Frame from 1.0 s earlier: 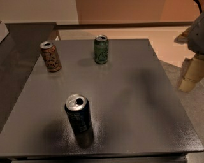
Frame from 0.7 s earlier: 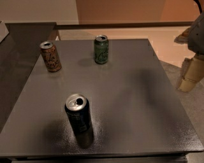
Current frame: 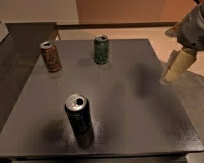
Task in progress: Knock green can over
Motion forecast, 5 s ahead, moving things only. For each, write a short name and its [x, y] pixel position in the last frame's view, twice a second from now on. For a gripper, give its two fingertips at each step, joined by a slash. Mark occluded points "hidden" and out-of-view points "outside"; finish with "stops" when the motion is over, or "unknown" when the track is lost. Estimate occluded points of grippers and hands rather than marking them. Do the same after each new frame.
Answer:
green can: [101, 50] [101, 50] [101, 50] [101, 50] [101, 50] [101, 50] [101, 49] [104, 47] [107, 46] [116, 48] [126, 53]
robot gripper: [163, 82]/[166, 33] [148, 73]/[152, 29] [133, 63]/[138, 25] [119, 57]/[125, 24] [109, 58]/[114, 28] [102, 58]/[106, 32] [97, 54]/[100, 39] [99, 53]/[102, 38] [102, 51]/[104, 38] [111, 55]/[112, 41] [120, 59]/[121, 46]

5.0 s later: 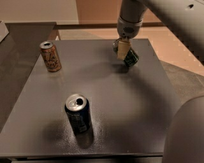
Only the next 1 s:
green can: [126, 53] [130, 58] [134, 59]
robot gripper: [120, 59]/[121, 46] [125, 64]/[125, 51] [127, 66]/[127, 53]

